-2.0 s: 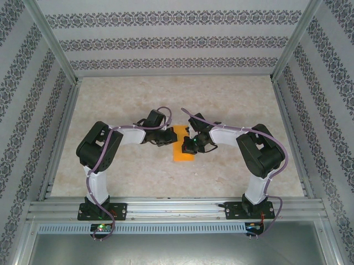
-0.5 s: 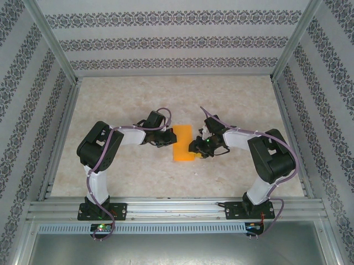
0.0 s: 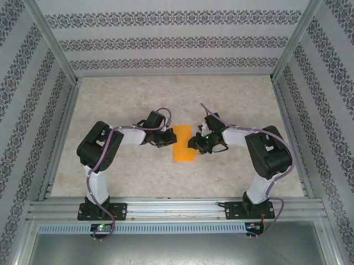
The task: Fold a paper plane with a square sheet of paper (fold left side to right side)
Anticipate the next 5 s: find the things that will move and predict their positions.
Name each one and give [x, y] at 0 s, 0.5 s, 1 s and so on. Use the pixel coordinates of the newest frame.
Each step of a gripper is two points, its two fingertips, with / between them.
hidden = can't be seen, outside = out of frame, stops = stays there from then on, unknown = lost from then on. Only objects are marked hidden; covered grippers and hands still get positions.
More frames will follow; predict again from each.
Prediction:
robot's left gripper: [176, 142]/[177, 142] [176, 142]/[177, 142] [174, 141]/[177, 141] [180, 149]/[189, 153] [189, 155]/[197, 165] [188, 156]/[191, 159] [187, 157]/[187, 158] [185, 155]/[185, 155] [187, 153]/[187, 153] [184, 152]/[184, 152] [181, 150]/[181, 150]
robot's right gripper: [188, 148]/[191, 150] [190, 140]/[192, 141] [191, 141]/[191, 141] [192, 142]/[192, 143] [192, 143]/[192, 143] [192, 143]/[192, 143] [193, 137]/[196, 139] [203, 144]/[204, 144] [193, 157]/[193, 157] stops

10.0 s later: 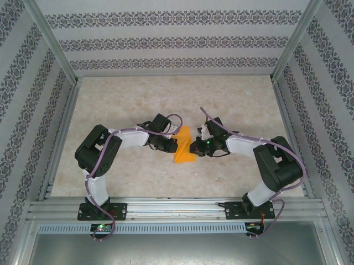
robot's left gripper: [176, 150]/[176, 150] [176, 150]/[176, 150] [176, 150]/[176, 150] [176, 150]/[176, 150] [174, 146]/[176, 146] [175, 148]/[177, 148] [180, 159]/[181, 159] stops
robot's right gripper: [189, 152]/[189, 152] [181, 147]/[181, 147] [182, 149]/[182, 149] stops

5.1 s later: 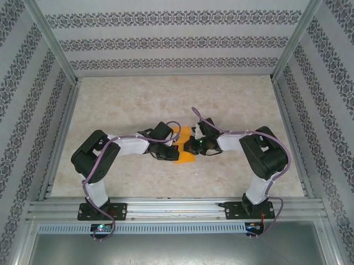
robot's left gripper: [178, 159]/[178, 159] [178, 159]/[178, 159] [178, 159]/[178, 159] [178, 160]/[178, 160] [178, 160]/[178, 160] [178, 160]/[178, 160] [178, 159]/[179, 159] [185, 153]/[185, 153] [184, 157]/[185, 157] [182, 159]/[182, 159] [181, 161]/[181, 161]
robot's right gripper: [184, 151]/[184, 151] [184, 148]/[184, 148] [182, 150]/[182, 150] [185, 148]/[185, 148] [193, 141]/[193, 141] [190, 137]/[190, 137] [188, 145]/[188, 145] stops

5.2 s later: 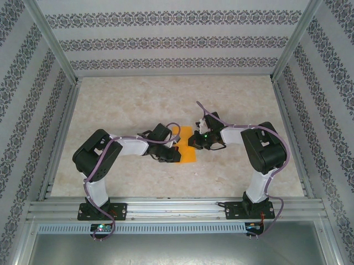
robot's left gripper: [180, 162]/[180, 162] [179, 164]/[179, 164] [176, 165]/[176, 165] [186, 154]/[186, 154] [186, 155]/[186, 155] [176, 166]/[176, 166] [167, 147]/[171, 146] [173, 143]/[178, 142] [177, 145]/[178, 145] [175, 143]/[176, 143] [173, 142]/[175, 141]
robot's right gripper: [189, 146]/[189, 146] [188, 146]/[188, 146] [188, 146]/[188, 146] [188, 146]/[188, 146] [188, 146]/[188, 146] [188, 146]/[188, 146] [188, 135]/[194, 138] [197, 135]/[207, 140] [196, 137]/[203, 141] [185, 142]/[191, 145] [183, 141]/[184, 141]

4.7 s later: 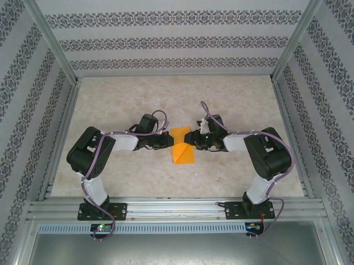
orange paper sheet: [182, 145] [185, 138] [189, 111] [185, 93] [181, 93] [181, 96] [174, 104] hidden [165, 149] [169, 148] [173, 147]
robot's left gripper: [175, 144]/[175, 144] [168, 133]/[173, 132] [150, 113]/[161, 111] [167, 109]/[170, 104] [173, 104]/[174, 102] [173, 105]/[173, 105] [168, 111]/[169, 111] [160, 137]/[160, 137] [163, 148]/[163, 148] [174, 152]/[177, 152] [181, 151]/[190, 151]
robot's right gripper: [183, 141]/[187, 144] [185, 139]/[185, 139] [195, 108]/[195, 108] [191, 92]/[191, 92] [186, 94]/[186, 94] [187, 94]/[187, 95] [204, 99]/[208, 101] [226, 110]/[240, 115] [235, 114]/[250, 123] [234, 117]/[248, 125] [229, 122]/[240, 129]

